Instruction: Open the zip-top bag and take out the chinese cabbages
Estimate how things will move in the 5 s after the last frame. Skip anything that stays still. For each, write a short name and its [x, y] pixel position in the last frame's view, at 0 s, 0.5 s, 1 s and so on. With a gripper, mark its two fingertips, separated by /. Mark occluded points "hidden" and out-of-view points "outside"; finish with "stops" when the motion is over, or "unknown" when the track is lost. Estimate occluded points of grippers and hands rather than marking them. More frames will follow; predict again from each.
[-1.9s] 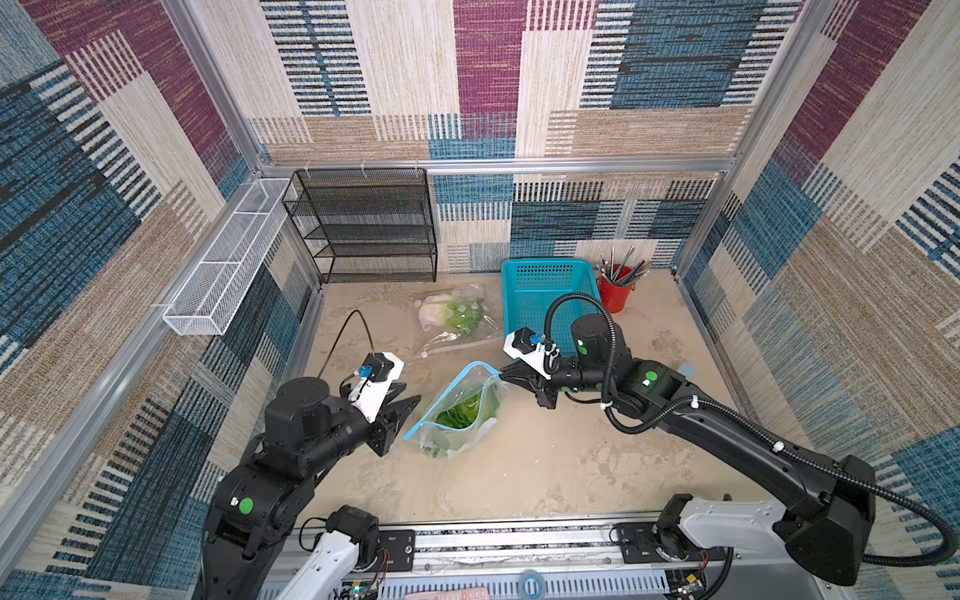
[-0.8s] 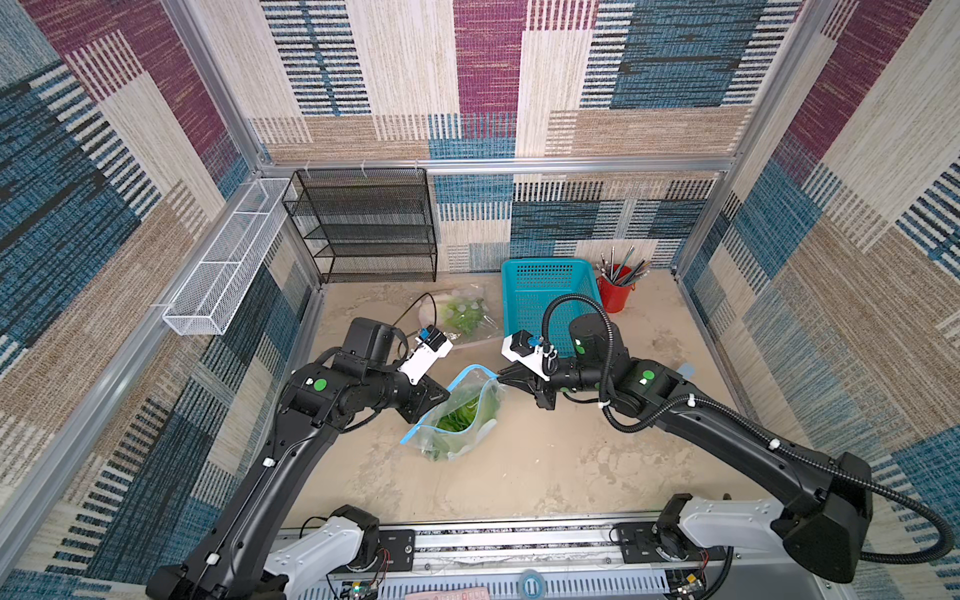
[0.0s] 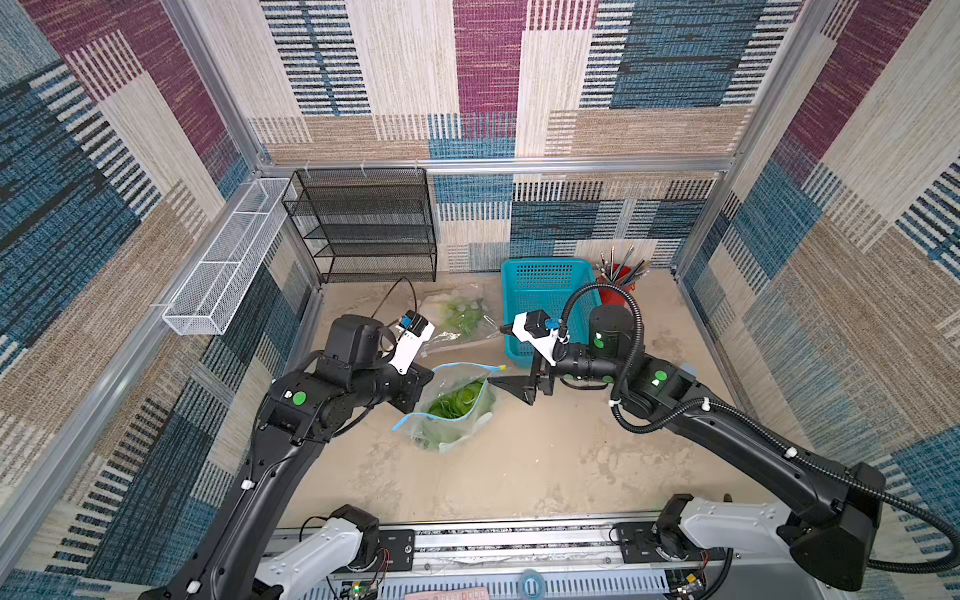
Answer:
clear zip-top bag with blue seal: [449, 408] [429, 376] [406, 364] [424, 379] [440, 391] [451, 394] stops
chinese cabbage: [441, 417] [418, 393] [392, 386] [414, 399] [428, 410] [439, 413] stops
chinese cabbage: [462, 403] [438, 379] [413, 370] [431, 377] [445, 387] [452, 388] [453, 387] [451, 384] stops
robot's left gripper: [431, 375]/[432, 376] [400, 331]/[401, 332] [377, 315]/[378, 316] [400, 344]/[401, 344] [429, 354]/[429, 354] [453, 359]/[454, 359] [461, 360]/[462, 360] [454, 354]/[455, 354] [453, 356]/[454, 356] [458, 357]/[458, 357] [467, 352]/[468, 351]
robot's right gripper: [489, 379]/[500, 332] [487, 372]/[499, 326] [483, 379]/[493, 336] [491, 389]/[501, 349] [502, 389]/[507, 373] [490, 375]/[491, 374] [477, 377]/[477, 377] [499, 404]/[499, 404] [495, 390]/[497, 389] [473, 390]/[478, 388] [476, 410]/[482, 409]

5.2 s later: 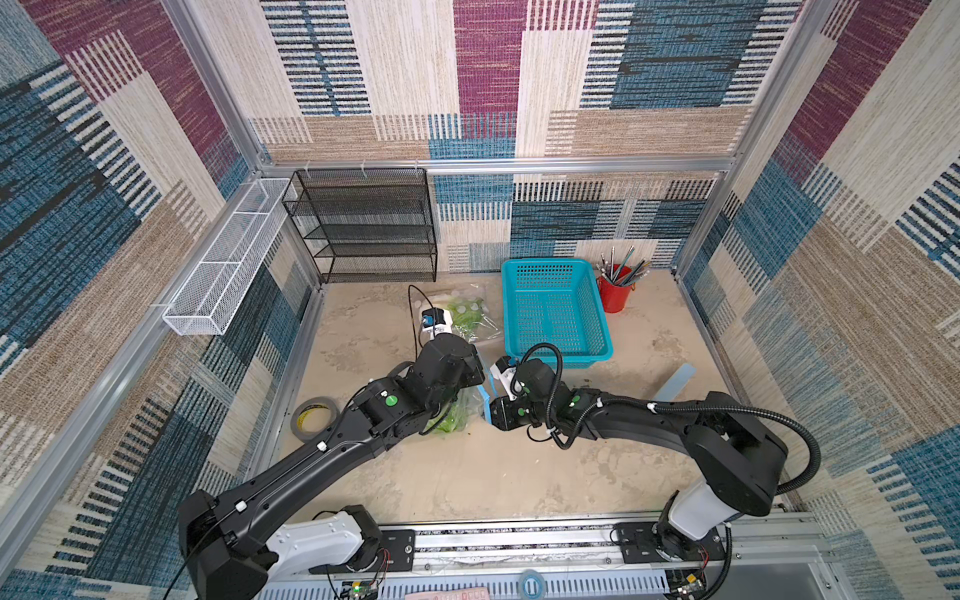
chinese cabbage: [444, 382] [441, 382] [442, 380] [442, 378] [447, 376] [452, 371] [446, 362] [442, 360] [442, 364] [442, 368] [448, 370]
robot's left gripper: [471, 350]/[471, 350] [443, 350]/[461, 349] [390, 383]/[412, 375] [396, 394]/[417, 383] [411, 397]/[423, 389] [417, 383]/[418, 383] [412, 361]/[412, 361] [407, 358]/[407, 357] [406, 359]/[406, 359] [405, 356]/[405, 356] [401, 353]/[402, 353]
robot's right gripper: [481, 416]/[488, 414] [485, 398]/[497, 394] [487, 389]/[506, 382] [499, 396]/[521, 388] [486, 392]/[508, 384] [497, 386]/[503, 384] [506, 395]/[507, 395] [510, 407]/[510, 407] stops

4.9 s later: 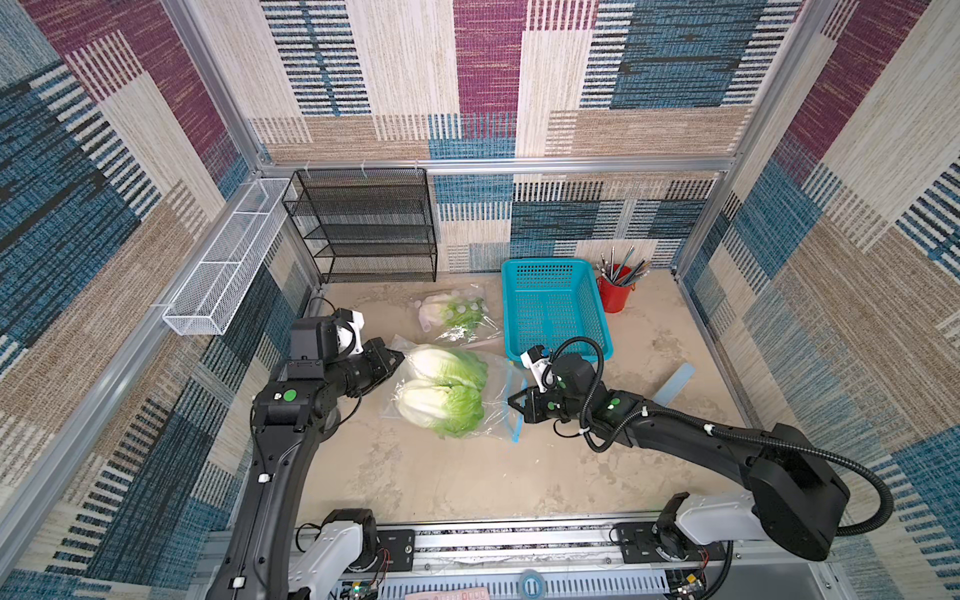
clear zip-top bag with blue seal: [454, 391] [461, 394] [466, 402] [466, 406] stops
chinese cabbage: [439, 408] [449, 413] [449, 422] stops
chinese cabbage: [447, 369] [457, 375] [459, 386] stops
robot's left gripper: [402, 356]/[402, 356] [400, 374]/[400, 374] [395, 392]/[395, 391] [393, 392]/[394, 392] [393, 392]/[394, 391] [394, 392]/[394, 392] [396, 393]/[396, 393] stops
robot's right gripper: [509, 401]/[510, 401] [511, 397]/[511, 397] [508, 399]/[509, 399] [512, 400]/[527, 391] [537, 397]/[549, 393] [526, 408]/[534, 406] [503, 409]/[510, 408] [490, 413]/[493, 412] [481, 418]/[488, 416] [476, 418]/[484, 416] [473, 419]/[480, 418]

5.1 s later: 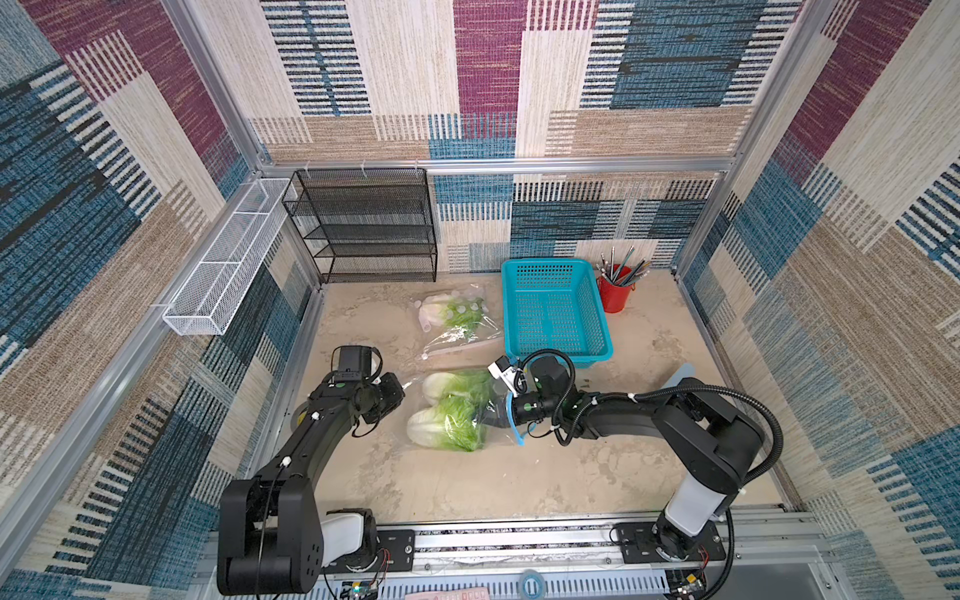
chinese cabbage: [446, 427] [444, 426] [457, 426] [471, 422] [485, 412] [499, 402] [534, 396] [547, 354] [549, 301] [542, 271] [535, 286]
chinese cabbage: [458, 390] [454, 389] [458, 391] [451, 391] [447, 390] [444, 396] stops
robot's left gripper: [401, 397]/[401, 397] [405, 399]/[405, 398] [394, 397]/[395, 397] [384, 392]/[384, 392] [380, 391]/[380, 390] [376, 390]/[376, 390] [372, 390]/[372, 389] [373, 389]/[374, 389] [379, 389]/[379, 389] [381, 396]/[382, 395] [384, 397]/[384, 396]
robot's right gripper: [472, 418]/[479, 417] [464, 416]/[465, 415] [478, 416]/[478, 416] [492, 415]/[492, 415] [511, 409]/[511, 409] [528, 405]/[528, 405] [545, 392]/[545, 392] [558, 352]/[559, 352] [552, 294]/[552, 293] [541, 264]/[541, 264] [534, 278]/[534, 278]

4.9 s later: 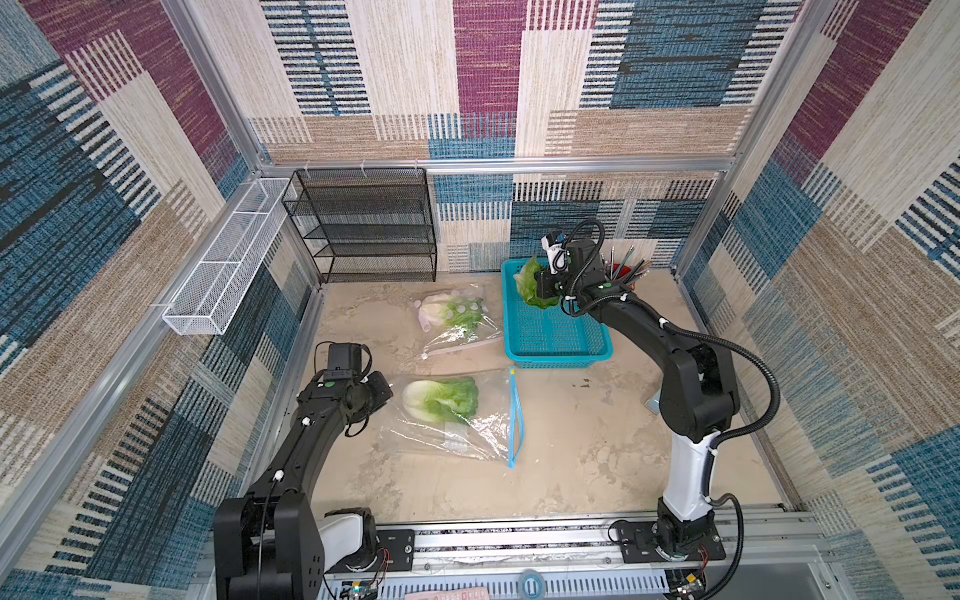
chinese cabbage: [535, 282] [533, 295] [533, 301] stops
robot's right gripper: [536, 275]/[536, 275] [535, 294]/[535, 293] [532, 307]/[538, 307] [521, 305]/[534, 304] [538, 327]/[551, 325] [540, 393]/[546, 392] [524, 415]/[530, 415] [504, 416]/[509, 416] [481, 414]/[488, 414] [471, 405]/[477, 406] [464, 401]/[472, 402]

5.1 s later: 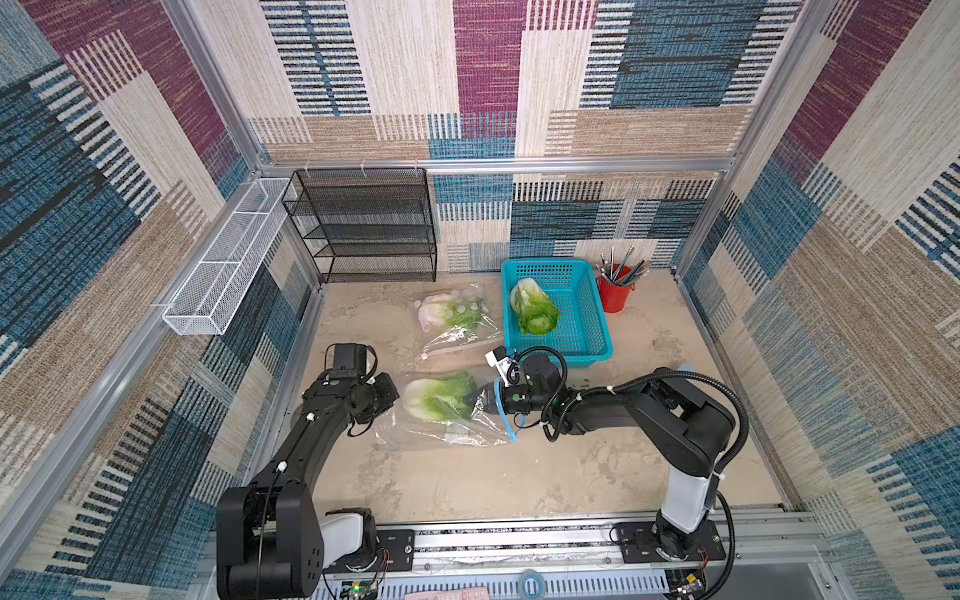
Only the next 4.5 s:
chinese cabbage: [439, 397] [438, 396] [438, 396] [438, 396] [448, 401] [458, 406] [478, 406] [498, 406] [519, 403] [533, 402]
robot's left gripper: [393, 399]/[393, 399] [394, 399]/[394, 398] [396, 398]/[396, 398] [397, 398]/[397, 398] [399, 399]/[399, 399] [385, 398]/[385, 397] [379, 395]/[379, 395] [374, 393]/[374, 393] stops
robot's right gripper: [464, 400]/[469, 401] [463, 400]/[469, 401] [456, 397]/[464, 398] [456, 399]/[458, 400] [456, 396]/[456, 396] [469, 405]/[469, 405] [483, 410]/[484, 410] [506, 402]/[506, 402] [527, 401]/[528, 401] [539, 400]/[540, 400]

